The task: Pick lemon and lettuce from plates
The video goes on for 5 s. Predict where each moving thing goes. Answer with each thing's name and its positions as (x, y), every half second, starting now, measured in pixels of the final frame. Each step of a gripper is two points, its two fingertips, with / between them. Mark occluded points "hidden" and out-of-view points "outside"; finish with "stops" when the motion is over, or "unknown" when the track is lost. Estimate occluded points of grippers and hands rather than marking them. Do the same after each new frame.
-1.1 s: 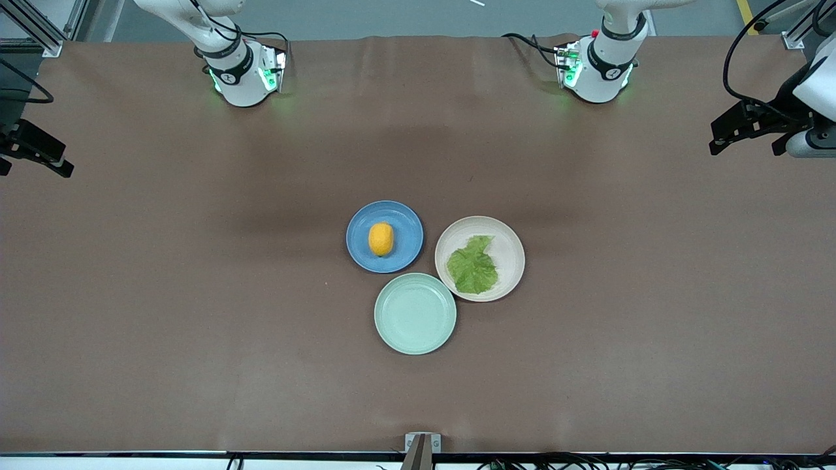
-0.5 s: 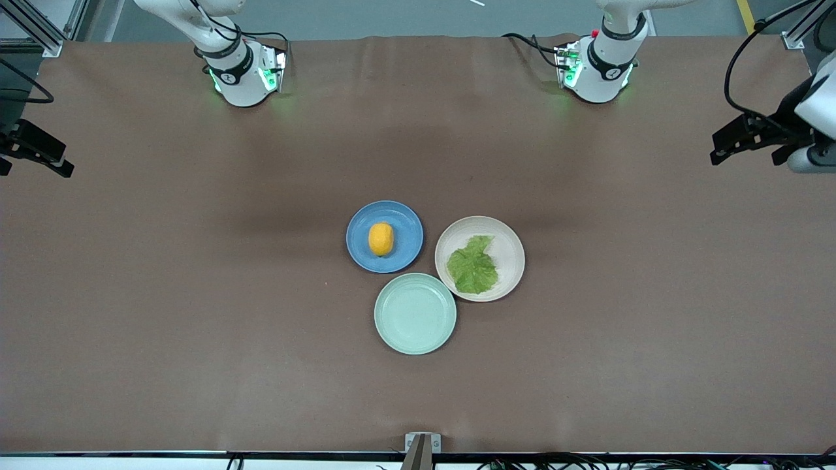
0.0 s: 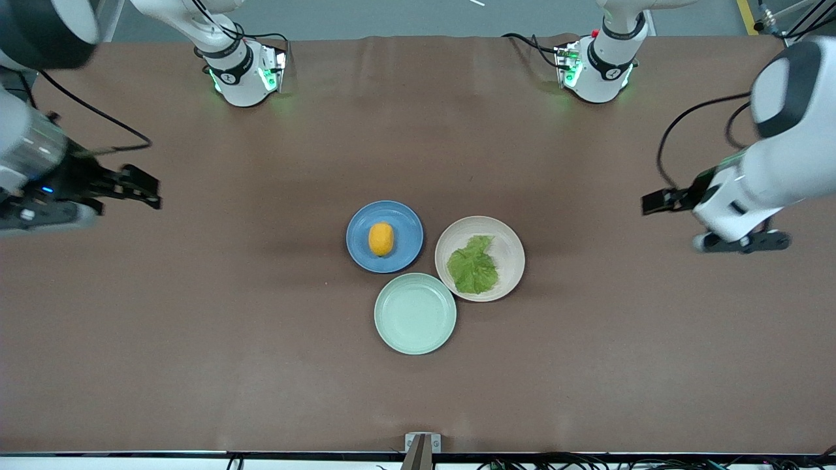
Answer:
yellow lemon: (380, 239) (380, 239) (380, 239) (380, 239) (380, 238) (375, 235) (305, 226) (178, 240) (173, 249) (181, 255) (191, 259)
green lettuce leaf: (473, 265) (473, 265) (473, 265) (474, 266) (504, 274) (592, 278) (608, 286) (602, 292) stops
robot's left gripper: (647, 209)/(693, 208) (558, 255)/(594, 243) (488, 268)/(516, 251) (475, 267)/(491, 256) (499, 276)/(501, 274) (599, 278)/(600, 277) (616, 288)/(618, 287) (632, 304)/(653, 285) (706, 253)/(745, 233) (713, 200)/(761, 184) (706, 159)/(760, 149)
robot's right gripper: (102, 209)/(155, 203) (248, 227)/(293, 223) (339, 227)/(378, 224) (359, 238)/(394, 238) (360, 240)/(393, 240) (366, 235)/(388, 234) (309, 215)/(336, 216) (160, 231)/(186, 232) (172, 243)/(194, 246) (179, 251)/(200, 253) (190, 254)/(210, 255)

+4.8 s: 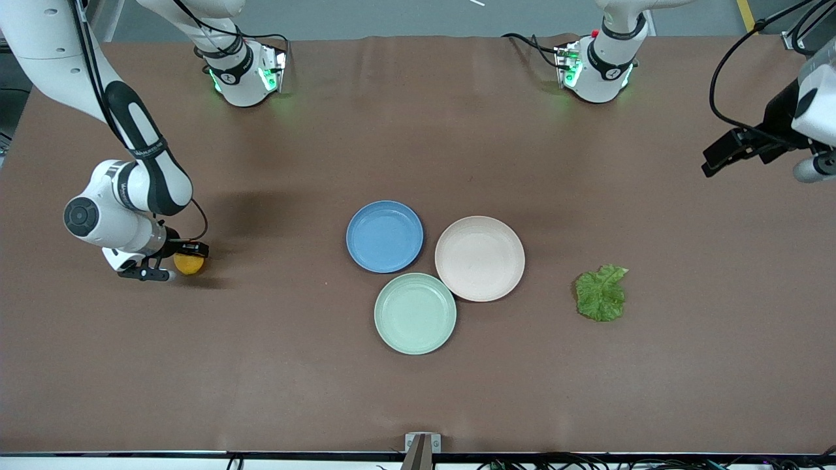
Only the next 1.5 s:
robot's left gripper: (707, 171)/(759, 159) (699, 152)/(755, 148) stops
robot's right gripper: (186, 252)/(206, 254) (190, 254)/(212, 256) (143, 240)/(178, 243) (55, 181)/(101, 183)

